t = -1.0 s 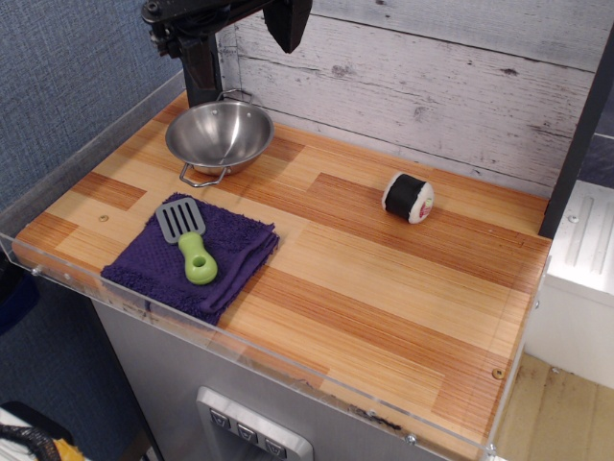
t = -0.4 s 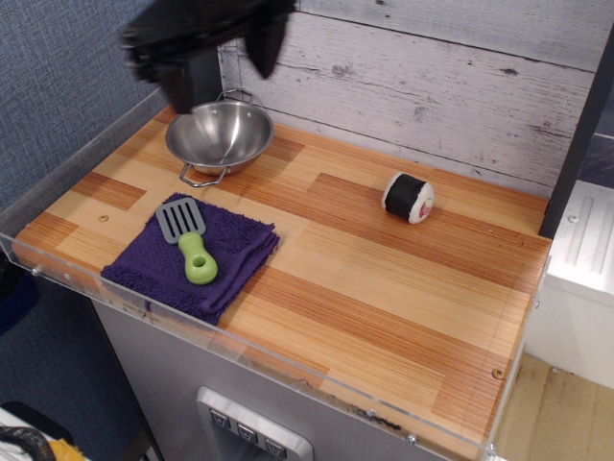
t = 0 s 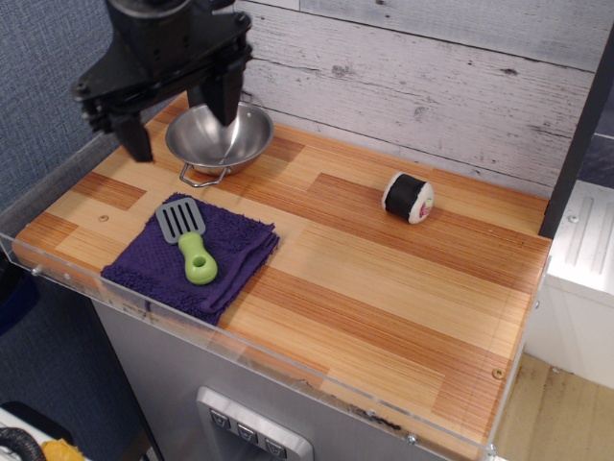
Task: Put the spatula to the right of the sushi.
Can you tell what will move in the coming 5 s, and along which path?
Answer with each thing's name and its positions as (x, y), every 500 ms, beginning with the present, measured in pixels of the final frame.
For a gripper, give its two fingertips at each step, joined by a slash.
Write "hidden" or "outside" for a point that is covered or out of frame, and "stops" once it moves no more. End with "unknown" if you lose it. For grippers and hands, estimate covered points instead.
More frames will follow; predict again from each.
grey spatula with green handle: (188, 240) (188, 240) (188, 240) (188, 240) (188, 240) (185, 241) (168, 247) (155, 222) (171, 158) (293, 135) (407, 142)
black robot gripper: (145, 161)/(226, 126) (110, 212)/(190, 175) (116, 247)/(191, 214) (130, 270)/(204, 241) (140, 278)/(212, 248) (147, 280)/(210, 253) (160, 277)/(192, 262) (146, 255)/(180, 238) (163, 191)/(196, 173) (284, 170)/(318, 151) (397, 176)/(431, 160)

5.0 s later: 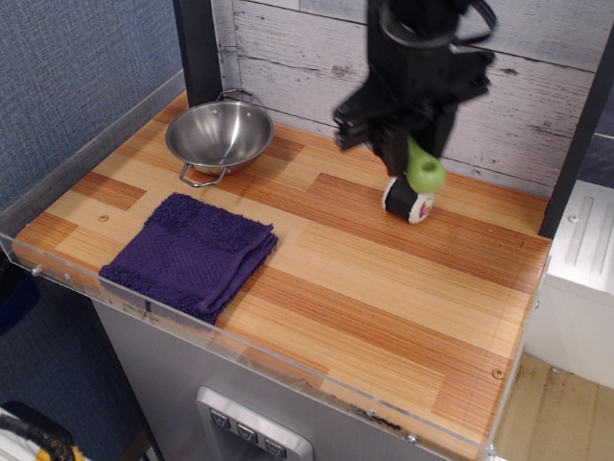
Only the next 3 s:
grey spatula with green handle: (407, 142) (461, 200) (466, 237) (461, 244) (458, 248) stops
black robot gripper: (397, 176)/(431, 160) (451, 230)/(484, 216) (460, 266)/(494, 254) (449, 272)/(502, 256) (439, 278)/(508, 259) (435, 210)/(508, 182) (417, 116)/(498, 76)

